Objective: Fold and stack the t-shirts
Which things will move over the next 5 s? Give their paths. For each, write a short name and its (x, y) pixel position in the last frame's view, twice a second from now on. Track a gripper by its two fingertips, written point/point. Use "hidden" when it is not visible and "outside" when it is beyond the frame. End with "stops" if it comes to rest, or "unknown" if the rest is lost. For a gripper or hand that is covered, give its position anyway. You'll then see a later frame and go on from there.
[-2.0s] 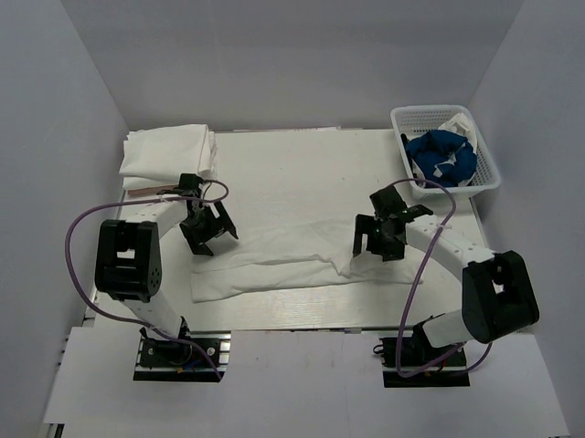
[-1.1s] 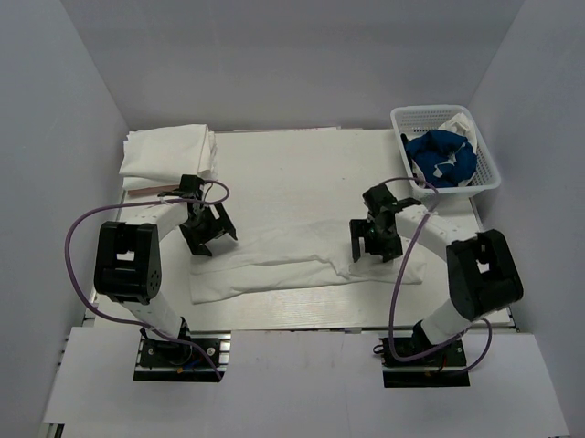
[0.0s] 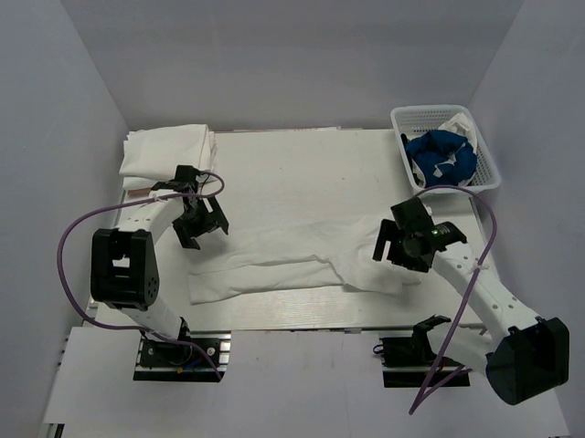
white t-shirt: (304, 257) (304, 257) (304, 257) (305, 255) (306, 253) (306, 252) (306, 251) (306, 250) (306, 250) (306, 250) (294, 239)
robot's left gripper: (201, 247)/(226, 233) (195, 255)/(222, 241) (196, 273)/(222, 258) (196, 272)/(222, 257) (195, 275)/(221, 260) (193, 277)/(219, 262) (191, 277)/(217, 263) (190, 277)/(217, 263) (190, 271)/(216, 257) (205, 244)/(230, 229) (219, 268)/(246, 257)
robot's right gripper: (378, 258)/(407, 266) (378, 244)/(406, 252) (380, 238)/(402, 244) (392, 233)/(392, 233) (392, 221)/(405, 225) (387, 245)/(408, 252) (391, 259)/(391, 259) (400, 248)/(404, 249) (394, 229)/(422, 238) (370, 240)/(394, 250) (350, 204)/(373, 212)

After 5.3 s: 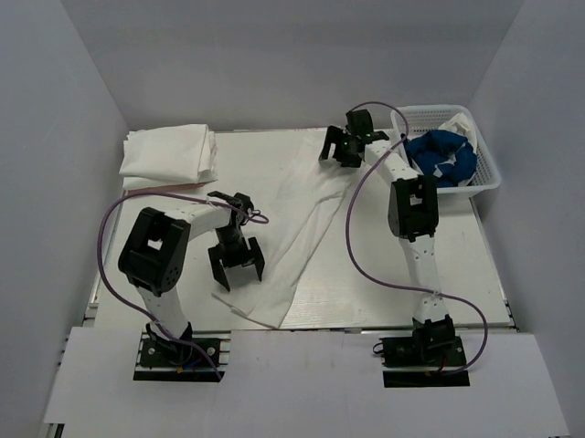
white t-shirt: (284, 229) (278, 231) (282, 226) (286, 222) (288, 216) (281, 212) (266, 225) stops
robot's left gripper: (230, 290)/(259, 280) (242, 241)/(273, 239) (280, 196)/(307, 203) (292, 192)/(317, 199) (299, 178)/(321, 166) (284, 177)/(306, 165) (259, 194)/(282, 182) (223, 213)/(251, 201) (204, 318)/(228, 297) (218, 314)/(224, 307) (221, 307)/(221, 307)
robot's right gripper: (320, 160)/(341, 166) (302, 160)/(323, 162) (361, 132)/(388, 139) (379, 178)/(408, 187) (382, 192)/(411, 202) (379, 195)/(406, 204) (356, 208)/(381, 212) (298, 261)/(314, 240) (285, 321)/(286, 291) (281, 308)/(281, 300) (281, 309)/(281, 309)

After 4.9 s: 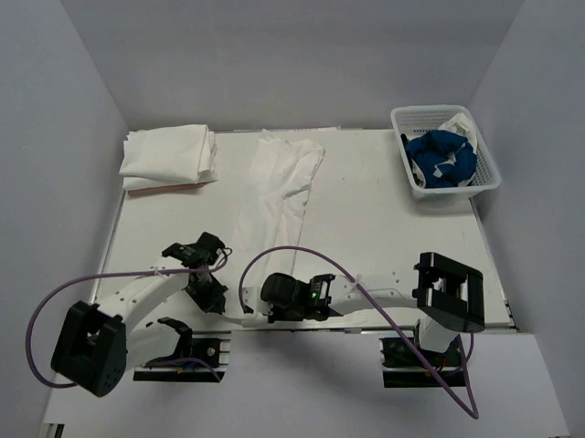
white t-shirt: (270, 227) (270, 217) (272, 204) (272, 199) (272, 198) (273, 197) (273, 197) (273, 197) (274, 197) (274, 197) (273, 208)
robot's left gripper: (222, 310)/(222, 310) (223, 286)/(223, 286) (239, 209)/(239, 209) (246, 185)/(246, 185) (246, 186)/(246, 186) (249, 188)/(254, 185) (230, 183)/(254, 168) (208, 240)/(234, 227) (224, 238)/(233, 233) (234, 237)/(234, 237) (227, 242)/(227, 242)
robot's right gripper: (284, 308)/(284, 308) (278, 301)/(278, 301) (289, 237)/(289, 237) (293, 212)/(293, 212) (289, 206)/(289, 206) (296, 204)/(299, 203) (295, 188)/(319, 180) (293, 264)/(309, 247) (281, 257)/(290, 247) (284, 252)/(288, 249) (286, 256)/(286, 256)

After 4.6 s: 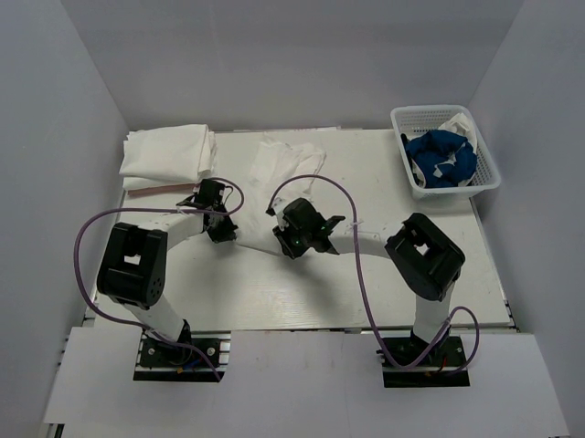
white t-shirt: (274, 197) (272, 211) (267, 220) (264, 217) (268, 211) (271, 209) (272, 210) (273, 211) (279, 220) stops
robot's left gripper: (234, 237)/(234, 237) (226, 243)/(226, 243) (220, 223)/(220, 223) (218, 193)/(218, 193) (234, 169)/(234, 169) (259, 168)/(259, 168) (255, 163)/(278, 154) (255, 204)/(278, 197) (258, 224)/(279, 215) (256, 216)/(279, 208) (252, 220)/(276, 212)
robot's right gripper: (284, 252)/(287, 249) (289, 259)/(289, 259) (288, 254)/(288, 254) (290, 225)/(290, 225) (300, 208)/(300, 208) (309, 207)/(309, 207) (302, 201)/(321, 193) (289, 205)/(304, 200) (286, 202)/(301, 200) (293, 206)/(308, 200) (289, 249)/(297, 242)

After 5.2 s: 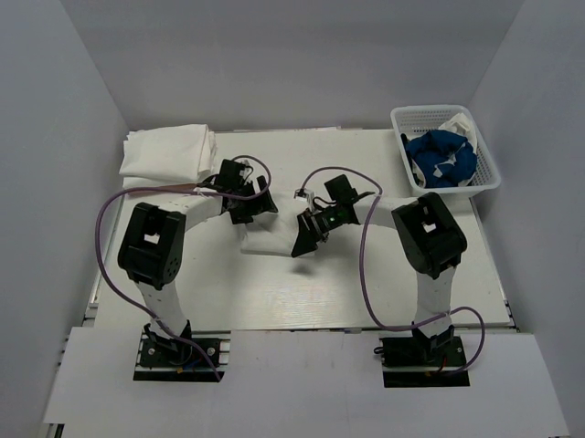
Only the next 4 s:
white t-shirt: (280, 224) (280, 224) (280, 224) (280, 224) (262, 209) (216, 165) (189, 147) (179, 149) (172, 153)
robot's left gripper: (252, 219)/(276, 210) (242, 191)/(267, 183) (229, 225)/(255, 218) (250, 221)/(254, 221) (236, 194)/(236, 194) (204, 134)/(204, 134) (165, 112)/(165, 112) (144, 131)/(144, 131) (111, 138)/(139, 131)
robot's right gripper: (292, 254)/(299, 247) (302, 201)/(320, 185) (359, 181)/(390, 180) (374, 179)/(407, 182) (385, 182)/(419, 187) (389, 181)/(423, 186) (389, 179)/(423, 184) (387, 178)/(420, 182) (375, 170)/(408, 173)

